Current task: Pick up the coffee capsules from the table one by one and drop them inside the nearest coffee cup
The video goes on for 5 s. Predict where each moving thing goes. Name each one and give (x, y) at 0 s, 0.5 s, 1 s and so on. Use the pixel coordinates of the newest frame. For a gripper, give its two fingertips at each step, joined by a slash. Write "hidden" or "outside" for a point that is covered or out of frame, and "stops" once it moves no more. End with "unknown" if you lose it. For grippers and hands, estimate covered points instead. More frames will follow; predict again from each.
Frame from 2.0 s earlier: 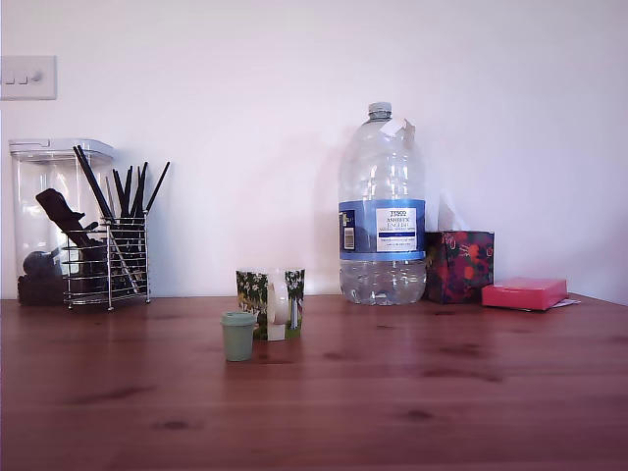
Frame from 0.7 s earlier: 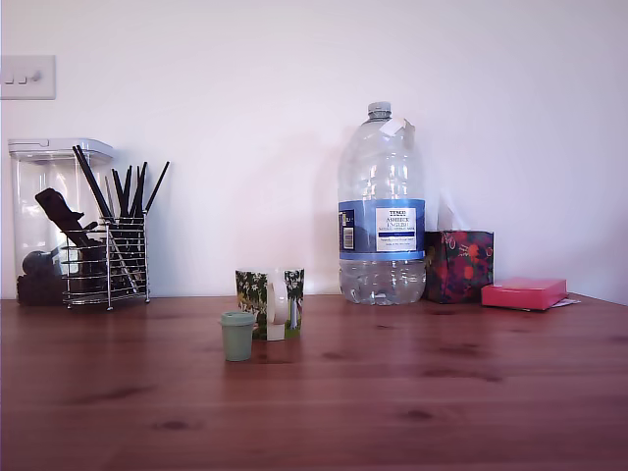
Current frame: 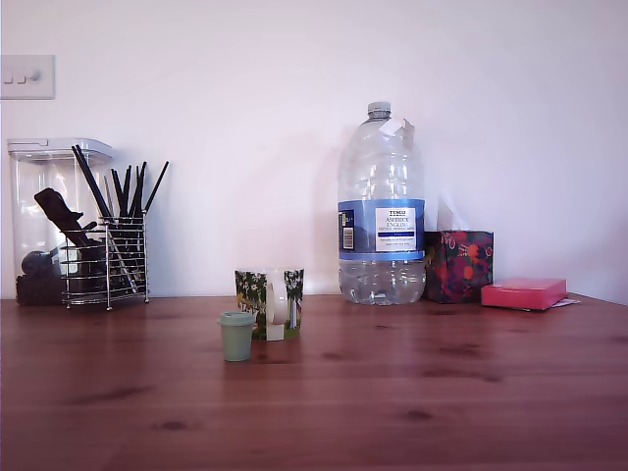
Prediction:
light green cup-shaped coffee capsule: (237, 338) (237, 338) (237, 338) (237, 338) (237, 338) (237, 338) (240, 336) (243, 334) (251, 296) (260, 248) (267, 214)
light green capsule lid: (237, 318) (237, 318) (237, 318) (237, 318) (237, 318) (237, 318) (308, 314) (379, 310) (396, 311) (399, 312) (401, 314)
gripper: outside (41, 271)/(42, 270) (65, 273)/(103, 271) (102, 282)/(150, 281) (177, 302)/(219, 302) (225, 345)/(264, 350) (242, 343)/(261, 347) (248, 342)/(259, 345) (260, 288)/(270, 289) (270, 218)/(281, 218) (273, 221)/(285, 221)

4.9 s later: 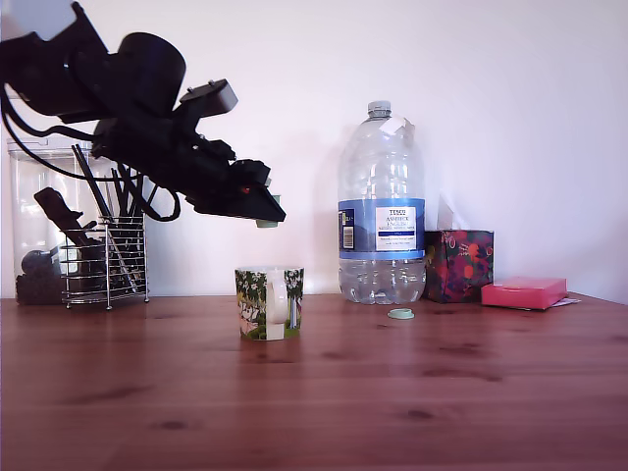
light green cup-shaped coffee capsule: (267, 210) (266, 232) (266, 248) hidden hidden hidden hidden hidden hidden hidden hidden
gripper: (271, 216)/(282, 217) (273, 246)/(285, 246) (265, 256)/(280, 256) (260, 252)/(289, 252) (263, 251)/(264, 251) (235, 128)/(236, 127) (183, 189)/(184, 189) (164, 293)/(165, 293) (186, 313)/(186, 313) (166, 332)/(200, 338) (220, 316)/(266, 321)

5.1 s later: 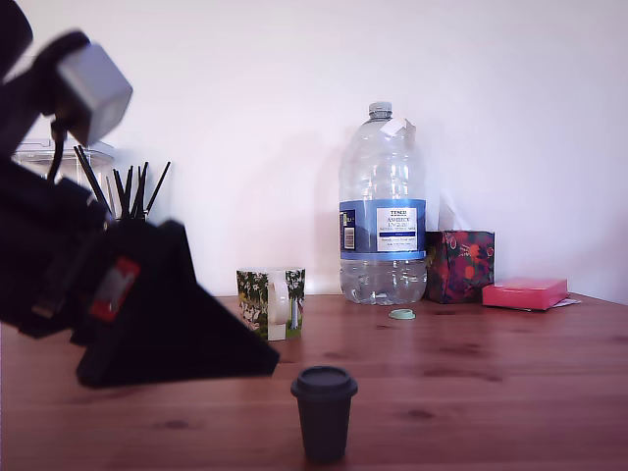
black cup-shaped coffee capsule: (325, 412) (325, 412) (325, 412) (321, 408) (330, 340) (324, 224) (286, 202) (248, 179) (236, 174) (262, 194) hidden
gripper: (228, 322)/(275, 330) (259, 372)/(312, 391) (306, 402)/(367, 425) (327, 423)/(370, 441) (340, 410)/(370, 420) (320, 210)/(343, 208) (224, 171)/(243, 171) (222, 175)/(242, 174) (240, 158)/(259, 156) (268, 188)/(286, 185) (276, 241)/(294, 239)

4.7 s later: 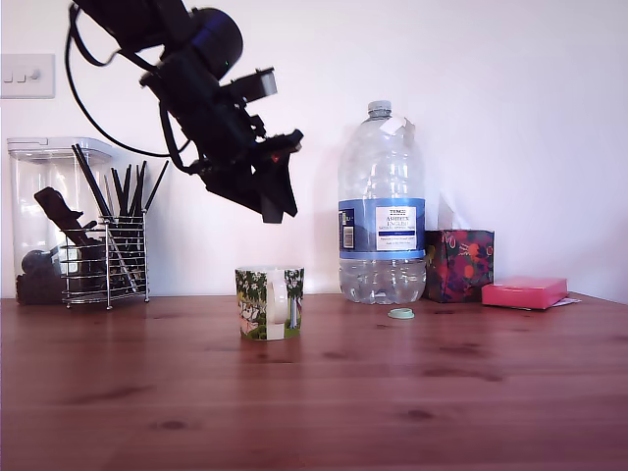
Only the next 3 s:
gripper: (275, 214)/(293, 212) (274, 257)/(292, 256) (269, 257)/(298, 255) (272, 260)/(284, 259) (271, 157)/(272, 157) (179, 158)/(179, 158) (40, 160)/(41, 160)

